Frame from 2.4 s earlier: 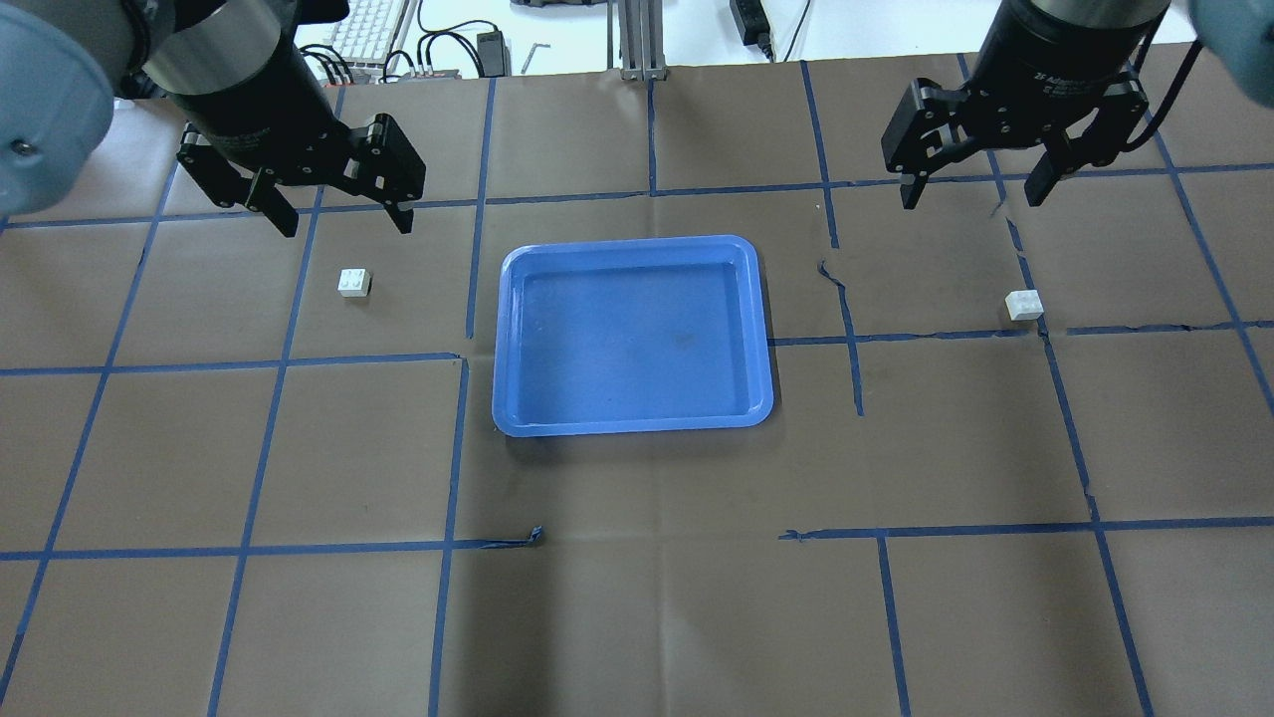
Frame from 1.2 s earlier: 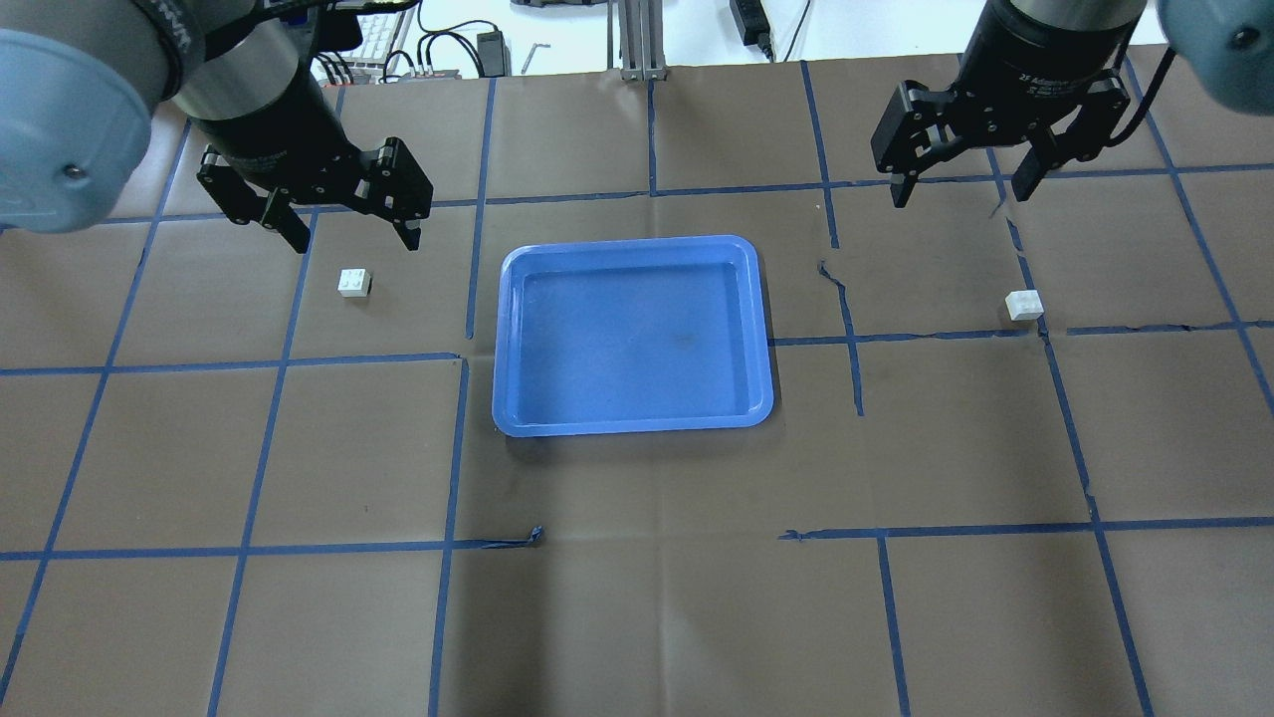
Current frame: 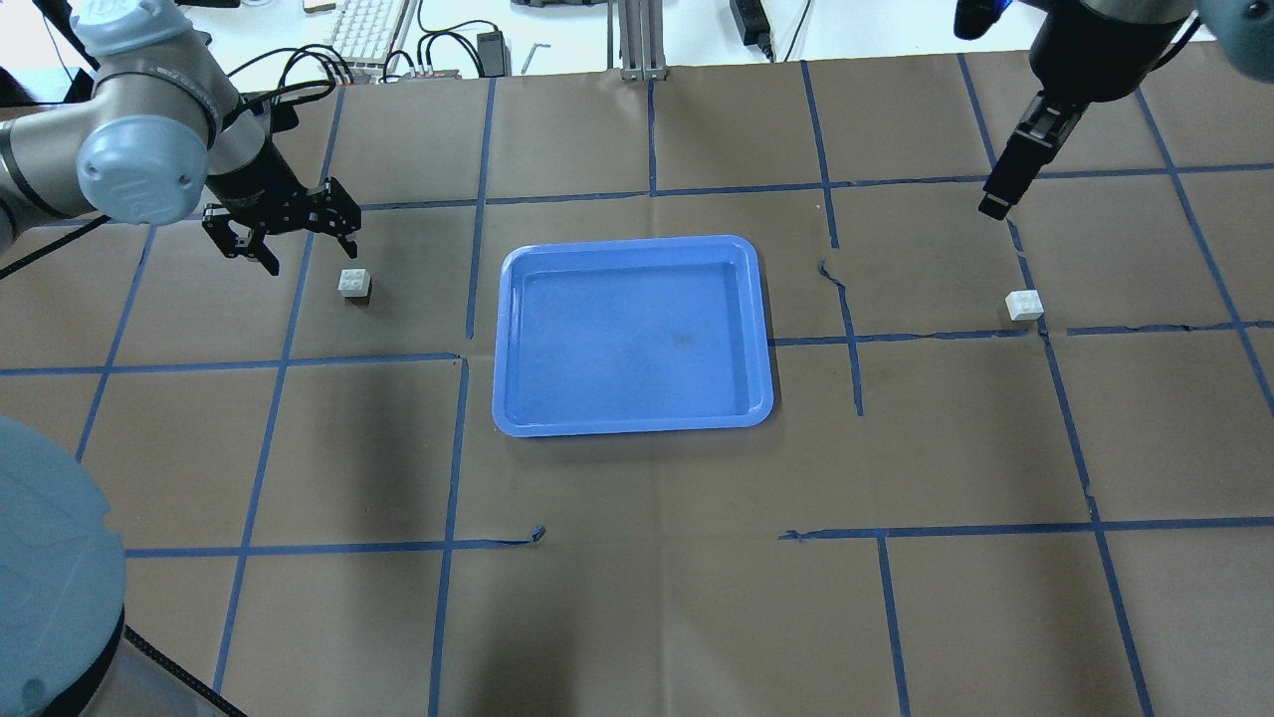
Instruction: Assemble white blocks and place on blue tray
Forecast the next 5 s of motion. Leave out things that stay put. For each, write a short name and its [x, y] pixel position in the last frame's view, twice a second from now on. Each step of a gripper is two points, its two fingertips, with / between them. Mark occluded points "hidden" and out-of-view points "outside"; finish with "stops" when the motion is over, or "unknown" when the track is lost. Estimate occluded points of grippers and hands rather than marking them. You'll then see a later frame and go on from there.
white block: [354, 283] [354, 283] [354, 283] [354, 283] [365, 277] [401, 260] [495, 266] [566, 300] [599, 342] [606, 351] [607, 353]
robot's left gripper: [272, 266]/[344, 251] [309, 274]/[369, 282] [322, 284]/[378, 293] [322, 276]/[374, 285] [339, 281]/[363, 285] [377, 258]/[398, 265] [486, 253]/[501, 271] [585, 301]/[590, 324] [595, 336]/[598, 359] [600, 337]/[604, 362] [595, 306]/[602, 366]
robot's right gripper: [987, 213]/[1035, 153] [1084, 207]/[1070, 137] [1103, 234]/[1079, 171] [1068, 276]/[1044, 216] [1042, 305]/[1021, 245] [1042, 322]/[1022, 261] [1043, 328]/[1023, 267] [1032, 339]/[1014, 285] [1030, 333]/[1015, 286] [1027, 325]/[1016, 292] [1027, 315]/[1020, 292]

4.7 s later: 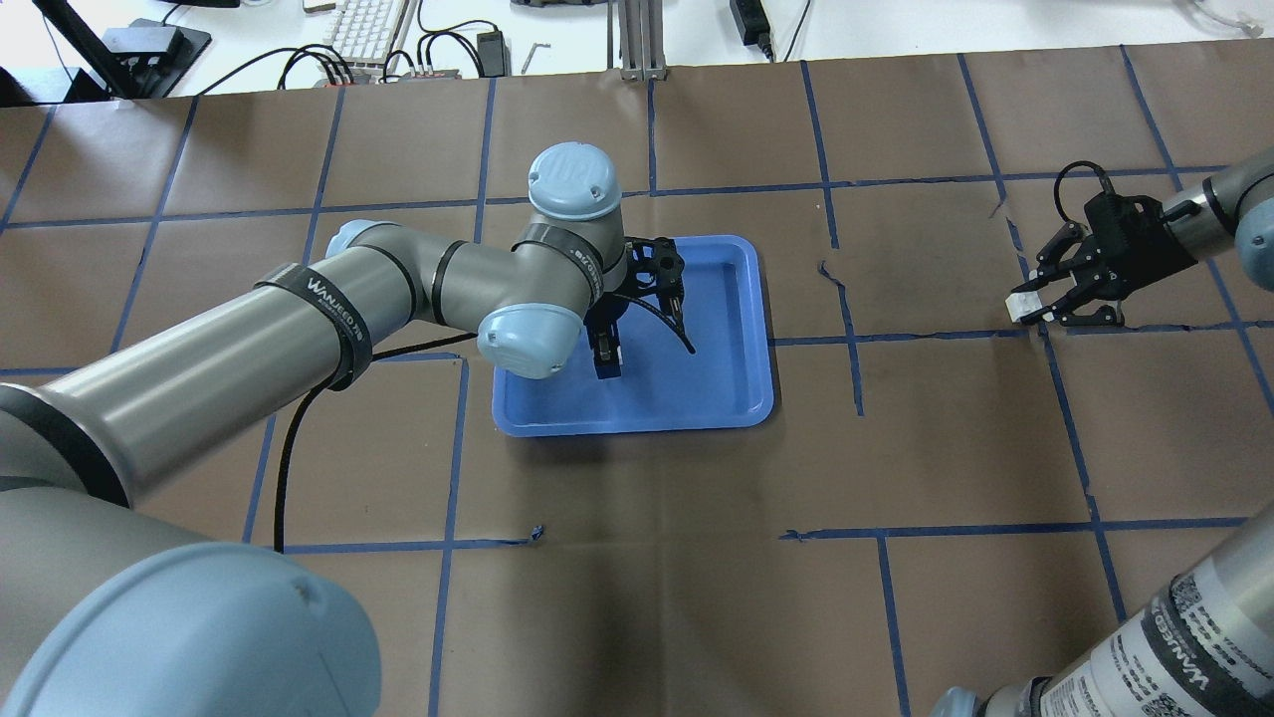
white block: [1023, 305] [1033, 293] [975, 278] [917, 264] [820, 257] [706, 284] [665, 315] [657, 330] [644, 340] stops
robot's left gripper: [599, 327]/[605, 368] [587, 292]/[596, 356] [542, 271]/[554, 345] [483, 247]/[518, 326] [394, 238]/[478, 278] [333, 240]/[438, 245] [313, 249]/[420, 242] [305, 251]/[414, 244] stops
robot's right gripper: [1025, 323]/[1016, 294] [1037, 301]/[1029, 277] [1033, 281]/[1025, 256] [944, 272]/[936, 247] [819, 273]/[813, 248] [703, 296]/[704, 271] [654, 329]/[658, 305] [643, 349]/[646, 326] [635, 354]/[637, 331] stops

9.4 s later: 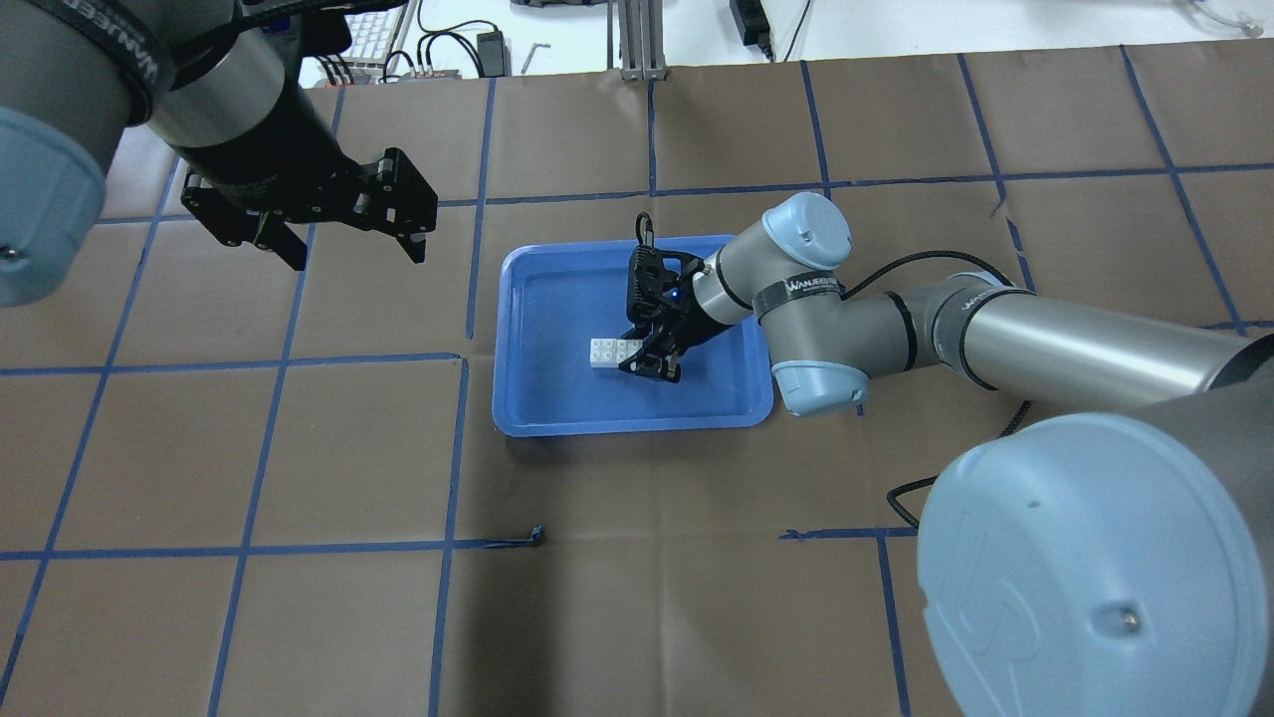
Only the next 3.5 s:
robot's right gripper: [624, 369]/[626, 342] [624, 377]/[629, 322] [635, 339]/[643, 276] [703, 312]/[719, 250] [771, 307]/[809, 251] [828, 302]/[902, 267] [851, 281]/[945, 265] [875, 257]/[978, 247]

